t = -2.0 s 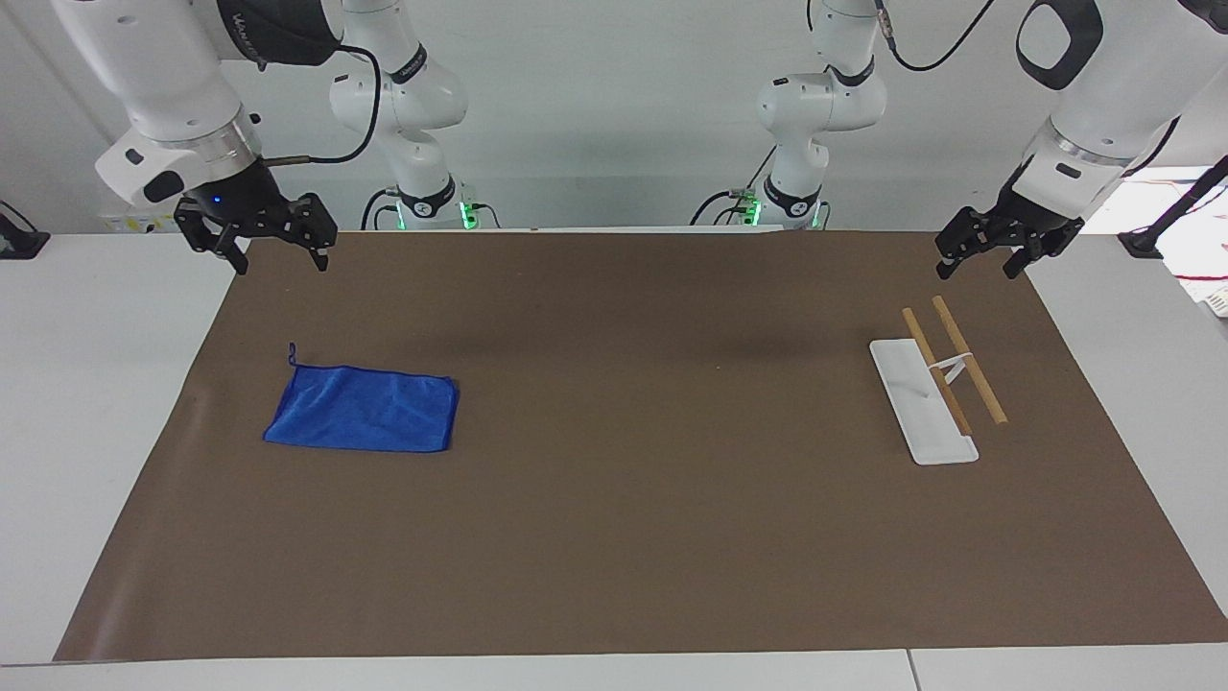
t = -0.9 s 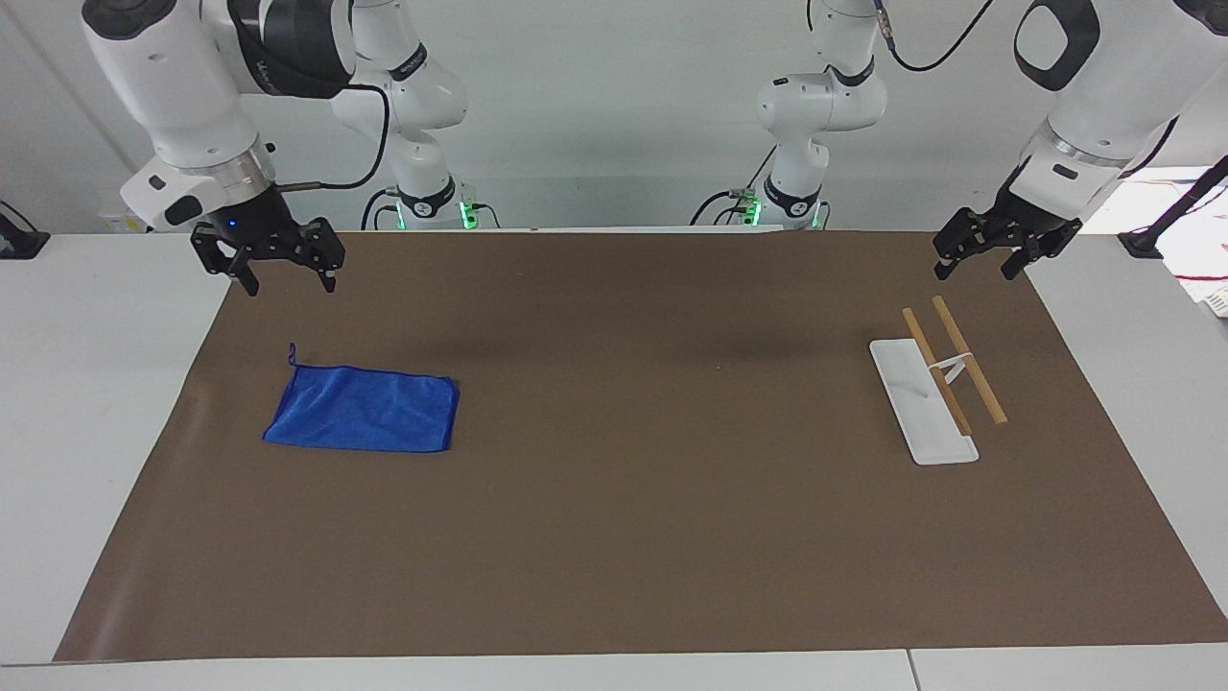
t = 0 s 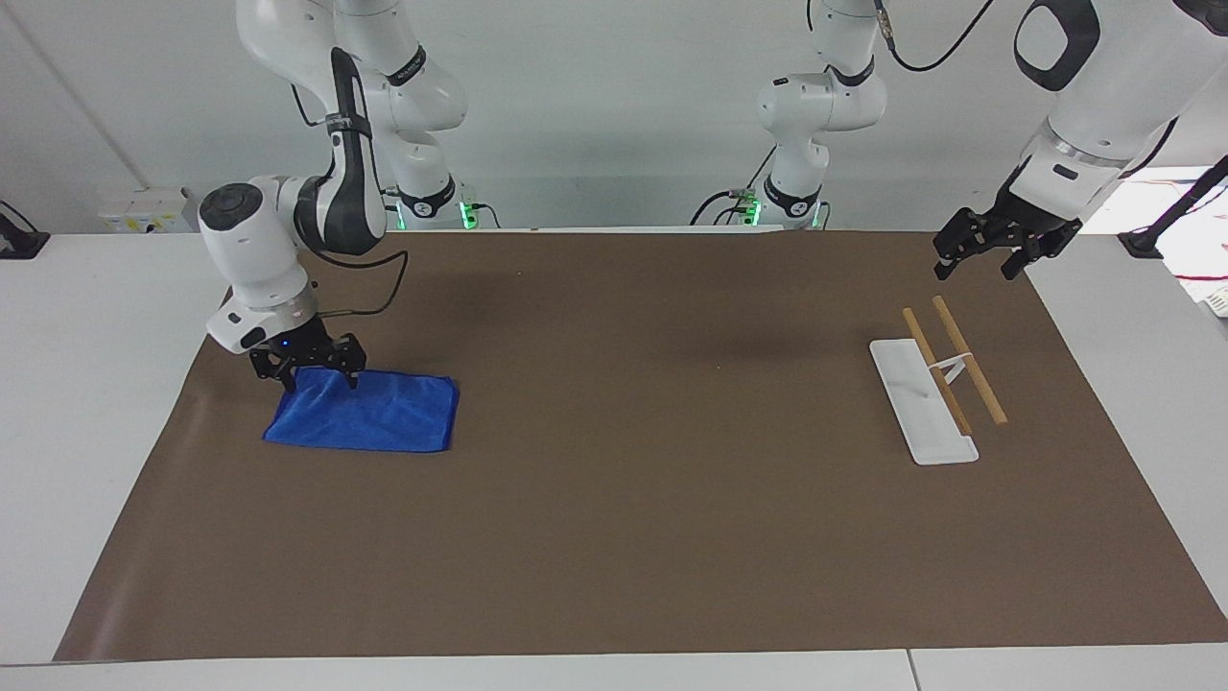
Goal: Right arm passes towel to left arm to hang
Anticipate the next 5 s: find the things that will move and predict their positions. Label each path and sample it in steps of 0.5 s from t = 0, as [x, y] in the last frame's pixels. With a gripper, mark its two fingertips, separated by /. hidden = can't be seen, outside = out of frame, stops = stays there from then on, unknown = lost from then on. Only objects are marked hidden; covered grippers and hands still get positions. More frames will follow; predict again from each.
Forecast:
blue towel: [365, 409] [365, 411] [365, 411] [366, 413] [382, 416] [375, 404] [557, 384] [696, 348] [750, 326] [773, 323] [769, 326]
robot's left gripper: [945, 276]/[1008, 275] [945, 276]/[1008, 275] [945, 276]/[1008, 275] [945, 276]/[1008, 275] [945, 276]/[1008, 275] [945, 276]/[1008, 275] [943, 273]/[1007, 272] [924, 278]/[979, 272] [883, 319]/[906, 294] [818, 355]/[813, 313] [803, 393]/[790, 348]
robot's right gripper: [297, 400]/[354, 395] [306, 409]/[359, 400] [314, 408]/[366, 399] [331, 414]/[355, 409] [342, 409]/[346, 408] [375, 373]/[380, 372] [555, 348]/[558, 348] [702, 309]/[704, 310] [748, 281]/[749, 282] [773, 283]/[775, 284] [774, 285]/[775, 286]

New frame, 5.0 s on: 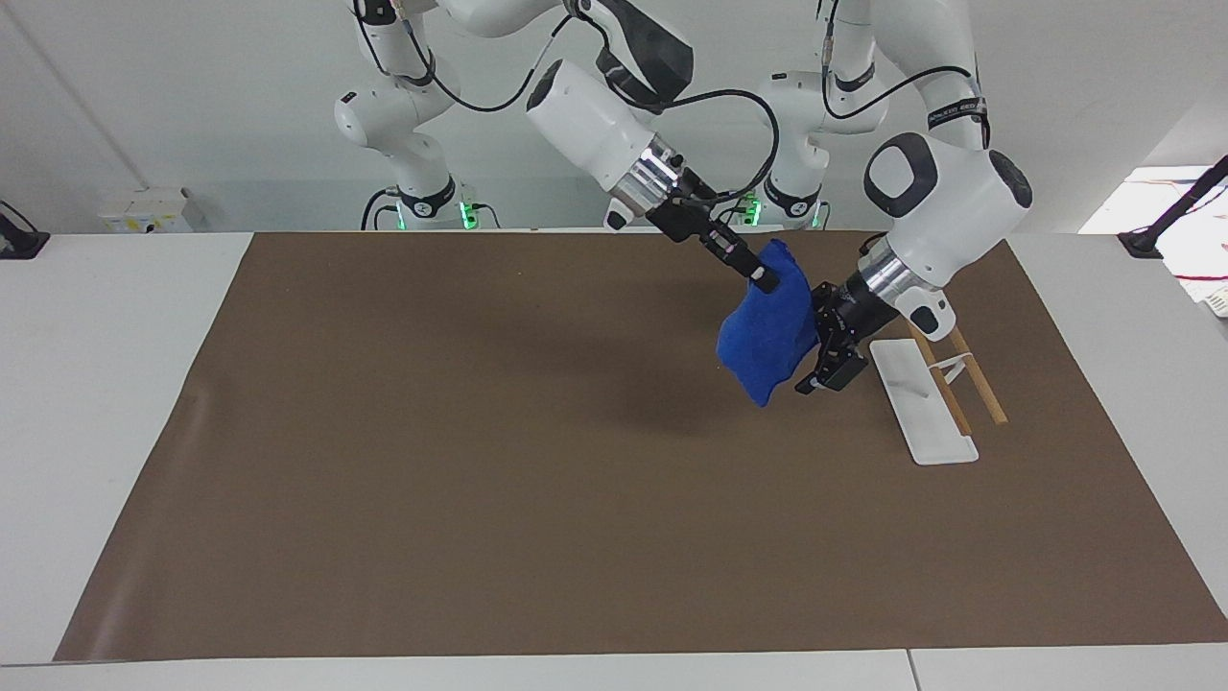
blue towel: [769, 326] [769, 325] [771, 317] [812, 369] [833, 377] [889, 382] [930, 377] [953, 370] [962, 365] [953, 362] [939, 366]
robot's left gripper: [803, 393]/[790, 348] [794, 383]/[789, 366] [797, 362]/[797, 360] [843, 360]/[843, 359] [883, 365]/[883, 363] [938, 366]/[939, 365] [985, 364]/[987, 362] [1050, 356]/[1051, 355] [1045, 338]/[1046, 337] [1022, 331]/[1027, 324] [1013, 338]/[1045, 304]
robot's right gripper: [774, 284]/[775, 286] [772, 287]/[774, 288] [770, 289]/[772, 290] [730, 316]/[747, 319] [568, 408]/[613, 400] [442, 425]/[496, 417] [322, 371]/[386, 370] [266, 246]/[335, 248] [257, 238]/[327, 242] stops

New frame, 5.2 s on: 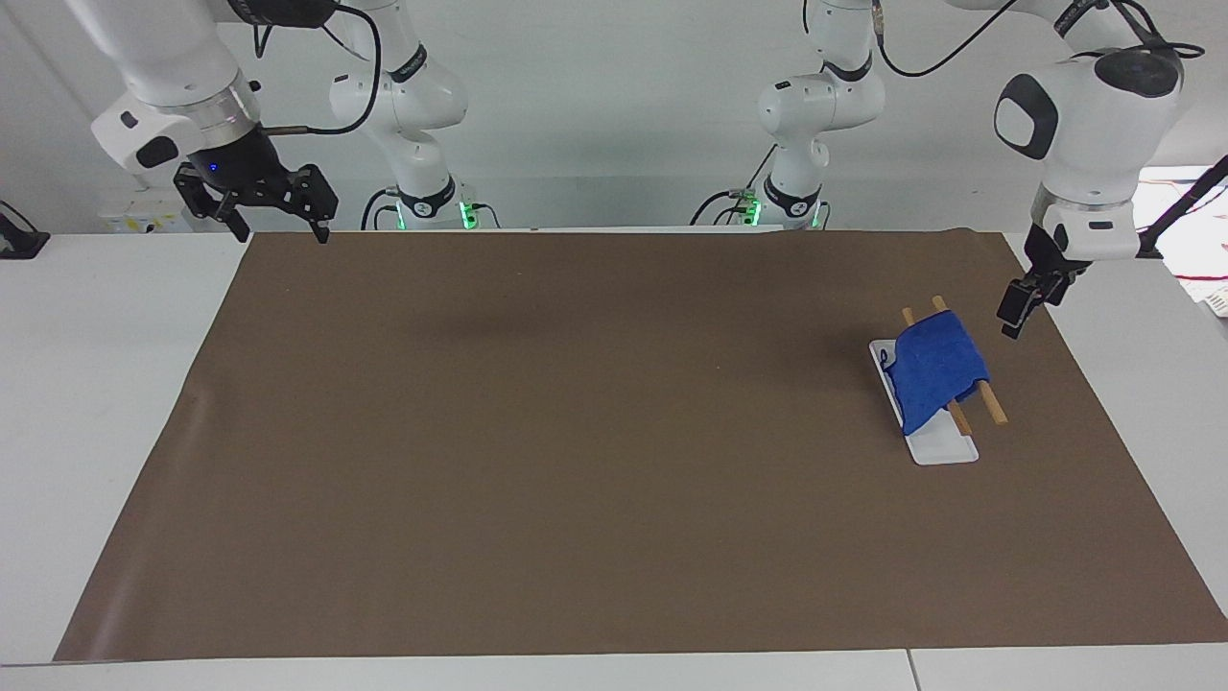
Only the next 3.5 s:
robot's left gripper: [1018, 336]/[1057, 305] [998, 334]/[1050, 315] [949, 305]/[1008, 291] [942, 279]/[1002, 270] [938, 275]/[997, 267] [941, 278]/[1001, 270] stops

